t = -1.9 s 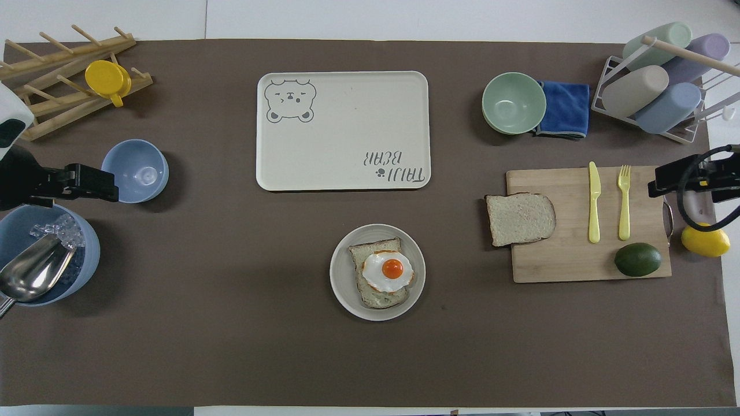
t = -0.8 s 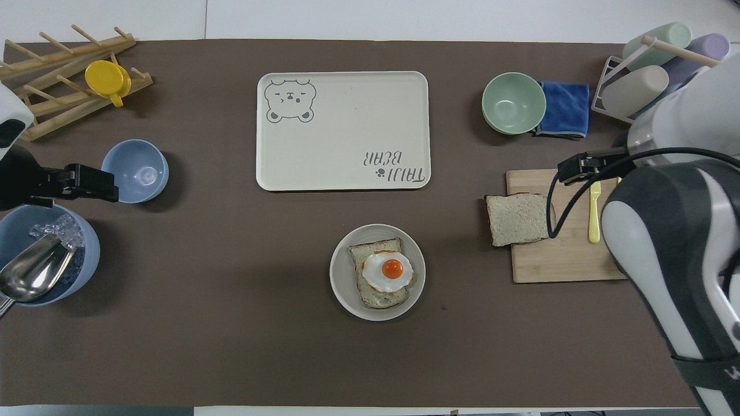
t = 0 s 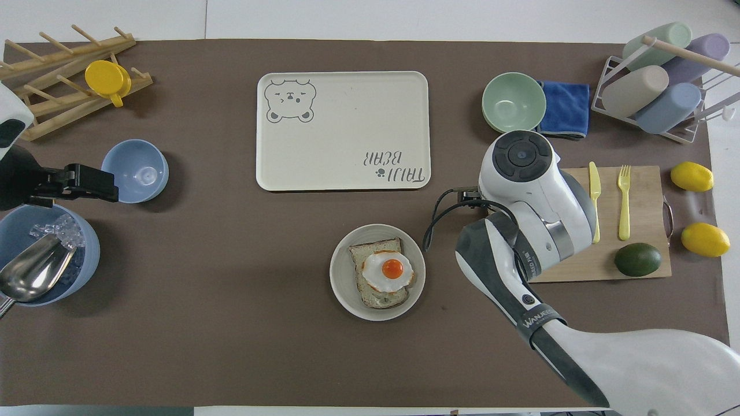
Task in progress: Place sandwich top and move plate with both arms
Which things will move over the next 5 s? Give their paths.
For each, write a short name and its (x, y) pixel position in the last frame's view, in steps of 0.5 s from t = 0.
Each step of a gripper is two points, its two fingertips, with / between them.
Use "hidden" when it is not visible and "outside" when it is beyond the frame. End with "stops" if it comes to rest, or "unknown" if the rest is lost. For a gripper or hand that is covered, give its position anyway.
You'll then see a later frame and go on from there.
plain bread slice: hidden hidden hidden hidden hidden hidden hidden hidden (465, 224) (419, 247) (403, 263)
robot's right gripper: (518, 202)/(475, 202) (520, 213)/(478, 213) (521, 215)/(478, 215) (521, 216)/(479, 216) (526, 217)/(484, 219) (528, 214)/(487, 219) (524, 216)/(493, 220) (519, 215)/(512, 216) (515, 211)/(509, 213) (432, 236)/(428, 237) (400, 260)/(396, 260)

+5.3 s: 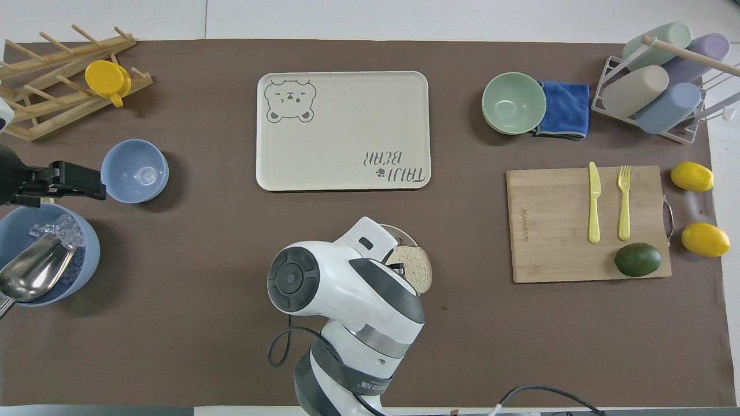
robot's left gripper: (98, 191)/(36, 199) (90, 190)/(28, 199) (92, 190)/(29, 199) (115, 189)/(56, 197) (243, 209)/(194, 215) (301, 228)/(260, 229) (322, 245)/(286, 246) (335, 251)/(305, 252) (337, 256)/(316, 257) (333, 258)/(327, 259) (331, 257)/(329, 257)
robot's right gripper: (383, 273)/(380, 274) (372, 269)/(368, 270) (380, 266)/(356, 269) (438, 219)/(389, 216) (597, 193)/(538, 184) (691, 196)/(630, 190) (693, 199)/(631, 198) (693, 201)/(634, 198) stops

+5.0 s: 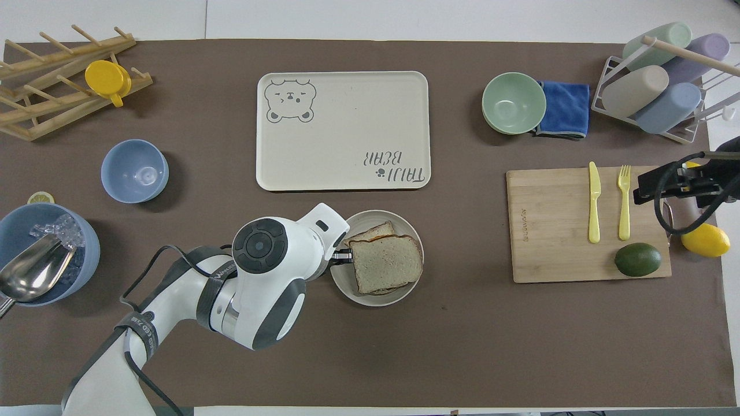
plain bread slice: (386, 263) (384, 253) (360, 195) (347, 150) (344, 134) stops
round white plate: (376, 258) (372, 249) (347, 194) (336, 152) (335, 136) stops
bread slice with fried egg: (377, 259) (373, 250) (349, 194) (338, 152) (337, 136) stops
robot's left gripper: (331, 257)/(329, 257) (323, 242)/(321, 243) (299, 203)/(297, 203) (289, 159)/(287, 159) (289, 143)/(288, 143) (297, 137)/(282, 144) (289, 125)/(254, 142) (252, 112)/(214, 131) (181, 128)/(134, 141) (120, 149)/(65, 163) (90, 151)/(36, 167)

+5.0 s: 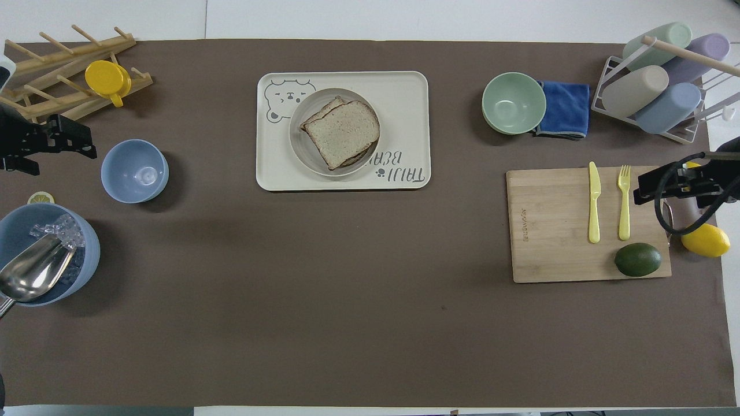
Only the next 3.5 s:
robot's left gripper: (90, 151)/(36, 167) (76, 166)/(19, 182) (95, 185)/(37, 198) (105, 189)/(46, 197) (100, 187)/(40, 195) (95, 185)/(35, 194) stops

